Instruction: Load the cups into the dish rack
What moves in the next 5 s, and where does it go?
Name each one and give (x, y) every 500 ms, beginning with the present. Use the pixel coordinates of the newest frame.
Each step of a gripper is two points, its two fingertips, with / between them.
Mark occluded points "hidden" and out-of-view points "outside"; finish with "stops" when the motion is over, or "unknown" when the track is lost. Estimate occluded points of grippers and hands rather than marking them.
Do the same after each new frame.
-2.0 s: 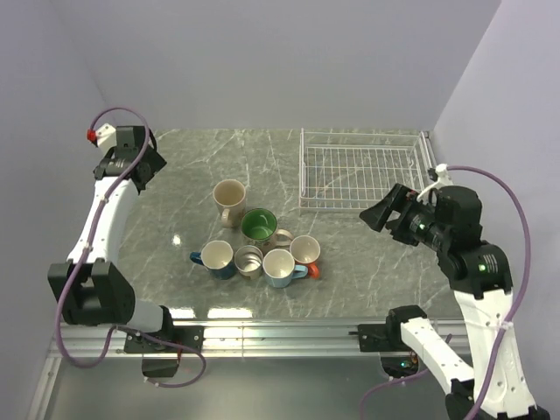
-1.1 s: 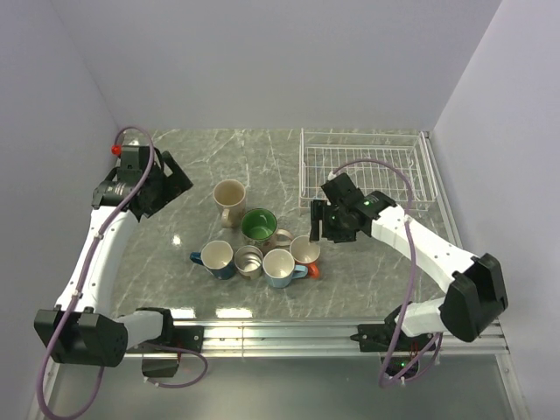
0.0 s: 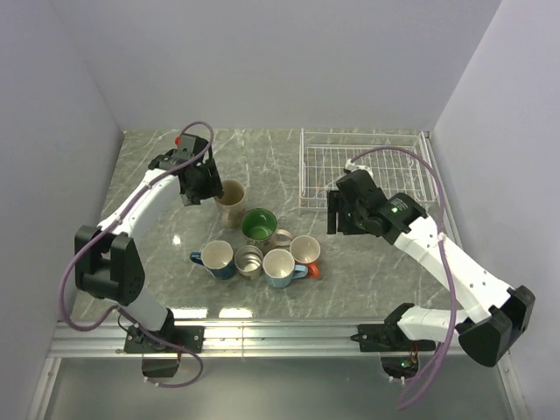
tall cream patterned mug: (230, 202) (233, 195) (212, 184) (228, 137) (240, 122) (247, 119) (255, 115) (270, 113) (309, 109) (335, 101) (324, 147)
robot's left gripper: (200, 203)/(220, 196) (219, 196)/(220, 196) (200, 189)/(202, 188) (208, 141)/(209, 140) (224, 128)/(224, 127) (232, 126)/(232, 125) (244, 126)/(244, 125) (248, 133)/(249, 128) (247, 148)/(255, 130) (231, 171)/(249, 155) (216, 187)/(238, 173)
robot's right gripper: (329, 227)/(352, 226) (338, 235)/(361, 235) (328, 214)/(352, 214) (274, 163)/(286, 173) (255, 140)/(254, 158) (248, 137)/(248, 154) (250, 131)/(249, 139) (254, 138)/(255, 141) (298, 126)/(299, 130) (331, 117)/(334, 120) (323, 159)/(327, 160)

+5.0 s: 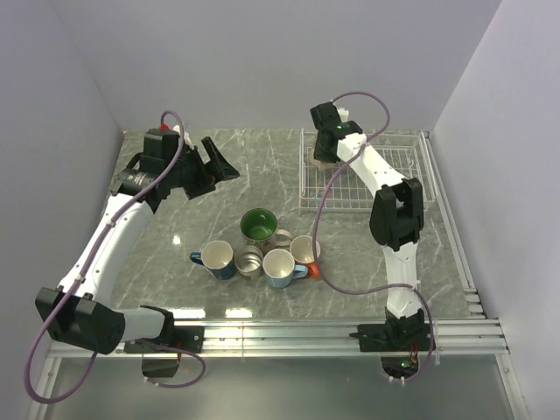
floral mug with green interior: (262, 230) (262, 230) (262, 230) (262, 230) (262, 230) (263, 221) (257, 193) (243, 171) (246, 180) (248, 177) (270, 157)
robot's left gripper: (215, 187)/(238, 174) (209, 195)/(233, 182) (208, 197)/(232, 183) (215, 203)/(240, 192) (229, 225)/(252, 220) (246, 229)/(248, 228) (238, 204)/(241, 204) (226, 174)/(229, 174) (229, 182)/(232, 182) (229, 176)/(232, 176) (216, 174)/(237, 173)
robot's right gripper: (323, 159)/(327, 160) (323, 156)/(327, 157) (316, 157)/(332, 160) (321, 137)/(344, 143) (352, 143)/(377, 152) (361, 169)/(387, 178) (316, 169)/(335, 177) (283, 151)/(288, 173) (264, 176)/(270, 198) (264, 183)/(265, 188) (266, 168)/(266, 173)

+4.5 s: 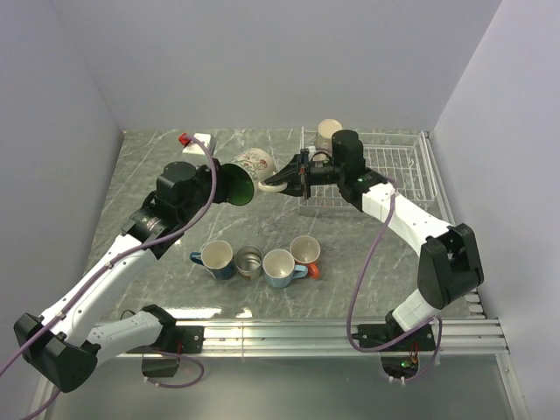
floral mug with green interior: (248, 177) (270, 157) (301, 137) (366, 133) (379, 148) (371, 144) (351, 142) stops
robot's left gripper: (229, 176)/(232, 176) (216, 174)/(237, 173) (200, 177)/(233, 171) (200, 180)/(233, 173) (208, 186)/(240, 179) (211, 198)/(242, 190) (210, 201)/(241, 194) (210, 202)/(241, 196) (238, 218)/(268, 220) (264, 248)/(283, 255) (273, 255)/(276, 256)
robot's right gripper: (264, 183)/(265, 188) (266, 168)/(266, 173) (319, 137)/(320, 141) (374, 150)/(377, 152) (383, 154)/(386, 156) (366, 148)/(369, 149) (344, 150)/(352, 153) (343, 155)/(361, 161) (362, 139)/(384, 150) (372, 185)/(396, 197) (380, 204)/(404, 215)

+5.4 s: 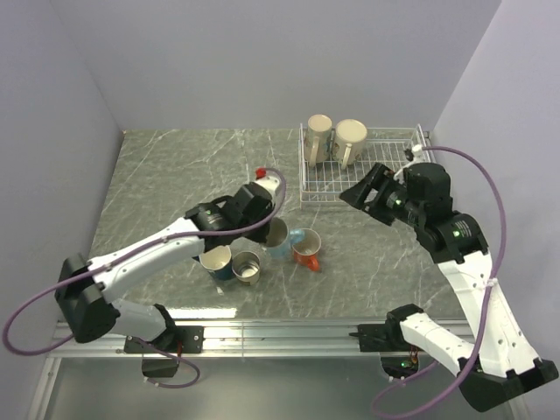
light blue mug: (278, 237) (257, 201) (256, 195) (251, 193) (250, 176) (304, 135) (396, 118) (405, 147) (389, 146) (375, 145) (375, 143)
robot's left gripper: (265, 229)/(268, 230) (241, 187)/(245, 188) (242, 178)/(246, 179) (240, 177)/(244, 179) (229, 172)/(240, 176) (209, 168)/(246, 178) (212, 175)/(248, 183) (233, 181)/(266, 190) (228, 197)/(260, 204) (225, 207)/(257, 214) (228, 208)/(260, 215)
robot's right gripper: (341, 194)/(360, 205) (302, 178)/(305, 199) (282, 184)/(284, 209) (266, 192)/(267, 198) (261, 184)/(261, 188) (311, 142)/(311, 146) (394, 126)/(396, 130) (404, 156)/(407, 158) (389, 150)/(392, 151) (371, 151)/(374, 152) (362, 151)/(371, 154)

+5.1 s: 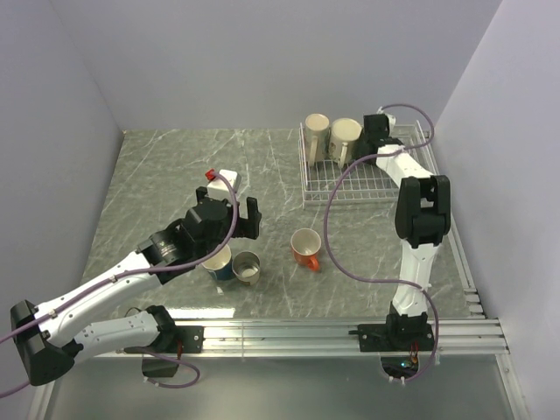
orange mug: (306, 248) (306, 248) (306, 248) (306, 248) (302, 242) (294, 185) (307, 161) (310, 156) (315, 154) (315, 149) (349, 151)
robot's left gripper: (228, 206)/(260, 214) (227, 200)/(260, 207) (251, 208)/(280, 218) (280, 226)/(302, 236) (295, 243)/(297, 243) (281, 179)/(283, 179) (295, 156)/(297, 156) (300, 152)/(302, 152) (306, 152)/(307, 152) (306, 147)/(309, 147) (286, 162)/(301, 162)
robot's right gripper: (359, 158)/(371, 162) (360, 157)/(377, 163) (364, 145)/(384, 154) (370, 192)/(392, 201) (377, 209)/(399, 218) (342, 195)/(354, 209) (336, 175)/(331, 192) (334, 165)/(328, 180) (319, 163)/(316, 171) (319, 159)/(317, 163) (343, 144)/(343, 144)

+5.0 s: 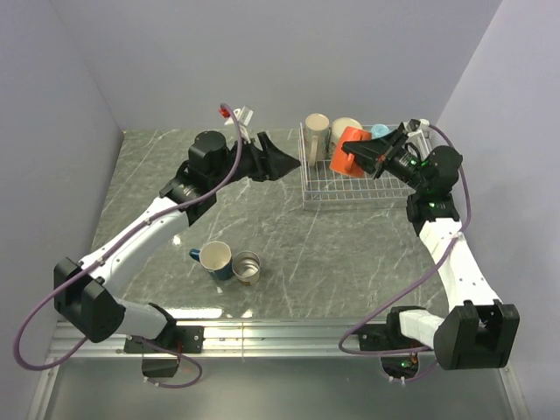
orange mug: (351, 151) (384, 138) (391, 154) (393, 163) (392, 165) stops
small cream steel-lined cup: (247, 268) (247, 268) (247, 268) (247, 268) (247, 268) (247, 268) (247, 268) (247, 268) (252, 265) (270, 230) (284, 172)
robot's left gripper: (284, 162)/(299, 162) (265, 180)/(281, 181) (242, 192)/(258, 195) (236, 202)/(253, 205) (240, 206)/(256, 208) (239, 201)/(256, 203) (241, 232)/(258, 234) (254, 259)/(271, 262) (260, 271)/(266, 272) (282, 231)/(283, 231) (285, 172)/(285, 172)
robot's right gripper: (344, 144)/(344, 144) (379, 119)/(379, 119) (381, 152)/(381, 152) (379, 161)/(379, 161) (375, 156)/(381, 167) (375, 170)/(383, 183) (374, 165)/(384, 177) (368, 180)/(377, 193) (366, 185)/(374, 198) (365, 151)/(373, 165) (319, 169)/(324, 183)

